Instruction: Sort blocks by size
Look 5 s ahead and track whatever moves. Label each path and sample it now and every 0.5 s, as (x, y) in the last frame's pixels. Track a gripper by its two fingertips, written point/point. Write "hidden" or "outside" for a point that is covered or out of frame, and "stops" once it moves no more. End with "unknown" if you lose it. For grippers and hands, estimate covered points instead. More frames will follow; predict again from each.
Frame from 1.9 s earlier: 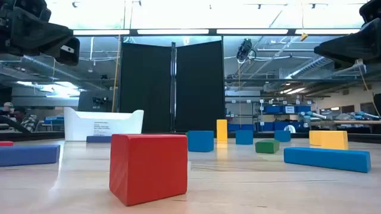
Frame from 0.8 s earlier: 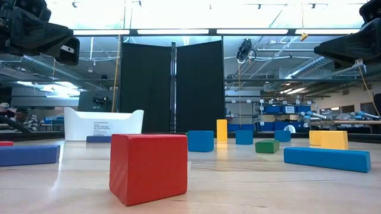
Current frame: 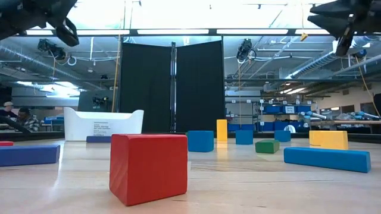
yellow cube: (319, 138) (319, 138) (319, 138) (319, 138) (319, 138) (326, 116) (352, 49) hidden hidden hidden hidden
robot's left gripper: outside (109, 38)/(108, 35) (112, 43)/(111, 39) (112, 42)/(111, 37) (112, 40)/(111, 36) (112, 41)/(111, 36) (121, 39)/(119, 31) (145, 59)/(142, 51) (192, 100)/(185, 101) (177, 115)/(169, 116) (142, 122)/(132, 121)
robot's right gripper: (308, 13)/(306, 20) (310, 84)/(310, 87) (317, 123)/(316, 119) (316, 138)/(312, 131) (322, 148)/(317, 144) (311, 123)/(310, 122) outside outside outside outside outside

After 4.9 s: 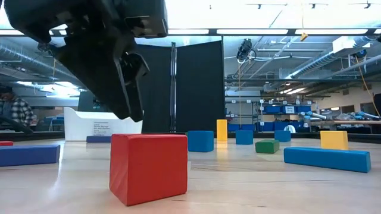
long red block: hidden hidden hidden (148, 71) (127, 91) hidden hidden hidden hidden hidden hidden
long green block: (267, 146) (267, 146) (267, 146) (267, 146) (267, 146) (267, 146) (267, 146) (267, 146) (267, 146) (269, 146) (243, 121)
robot's left gripper: (140, 121)/(127, 120) (140, 158)/(132, 167) (139, 163)/(137, 168) (152, 95)/(152, 95) (116, 94)/(120, 94) (106, 115)/(111, 115) (108, 109)/(119, 108) (113, 93)/(115, 86) (116, 80)/(116, 67) (112, 77)/(111, 61) (109, 76)/(108, 59)
robot's right gripper: outside outside/(373, 66) (358, 77)/(344, 92) (329, 79)/(323, 91) (276, 57)/(275, 72) (245, 56)/(247, 70) (231, 70)/(231, 78) (252, 106)/(237, 108) (286, 129)/(257, 124) (286, 160)/(258, 154) (263, 146)/(252, 143)

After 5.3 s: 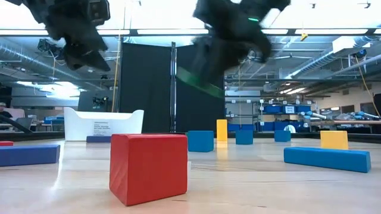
long green block: (201, 83) (132, 70) (118, 111) hidden hidden hidden hidden hidden hidden hidden hidden
robot's left gripper: (111, 70)/(108, 50) outside outside (115, 15)/outside outside outside outside outside (9, 67)/outside (247, 33)/(250, 22) outside
robot's right gripper: (190, 80)/(186, 78) (124, 70)/(127, 69) (114, 88)/(124, 86) (169, 52)/(176, 53) (212, 6)/(215, 14) outside/(220, 6) outside/(221, 4) outside/(224, 2) outside outside outside

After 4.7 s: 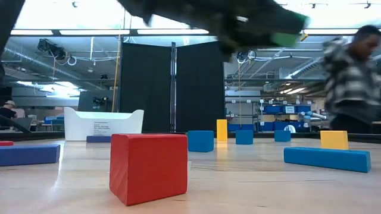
robot's left gripper: (298, 42)/(307, 32) outside outside outside outside outside outside outside outside outside outside

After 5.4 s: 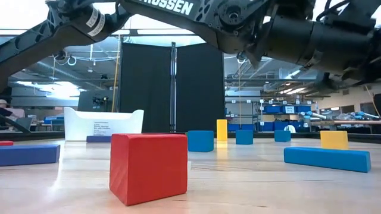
long blue block: (327, 159) (327, 159) (327, 159) (327, 159) (329, 159) (252, 98) (154, 66) (128, 99) hidden hidden hidden
robot's left gripper: outside (273, 36)/(273, 36) (167, 15)/(168, 15) (151, 29)/(151, 28) (146, 20)/(146, 19) (139, 5)/(139, 4) outside outside outside (96, 80)/(88, 69) (43, 127)/(24, 125)
robot's right gripper: outside outside (251, 44)/(249, 60) (312, 152)/(305, 140) (326, 182)/(319, 171) (252, 113)/(251, 110) (131, 57)/(137, 60) (122, 91)/(128, 94) (162, 53)/(172, 60) (219, 9)/(226, 20) outside/(235, 7)

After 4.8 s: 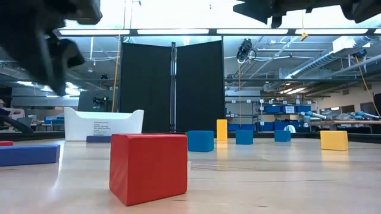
long purple block: (28, 155) (26, 155) (26, 155) (61, 135) (95, 115) hidden hidden hidden hidden hidden hidden
blue cube: (244, 137) (244, 137) (244, 137) (244, 137) (244, 137) (244, 137) (244, 137) (244, 137) (249, 104) hidden hidden
robot's left gripper: (63, 99)/(47, 90) (28, 162)/(3, 169) (30, 169)/(16, 173) (126, 74)/(127, 72) (115, 97)/(119, 96) (120, 101)/(132, 96) (148, 60)/(153, 46) (161, 37)/(158, 15) (184, 63)/(183, 41) (197, 87)/(196, 78) (189, 103)/(183, 97)
robot's right gripper: outside/(233, 8) outside/(235, 4) outside/(235, 4) outside/(234, 10) (226, 4)/(233, 17) (232, 55)/(239, 63) (239, 115)/(247, 114) (239, 142)/(245, 138) (237, 118)/(240, 117) outside outside

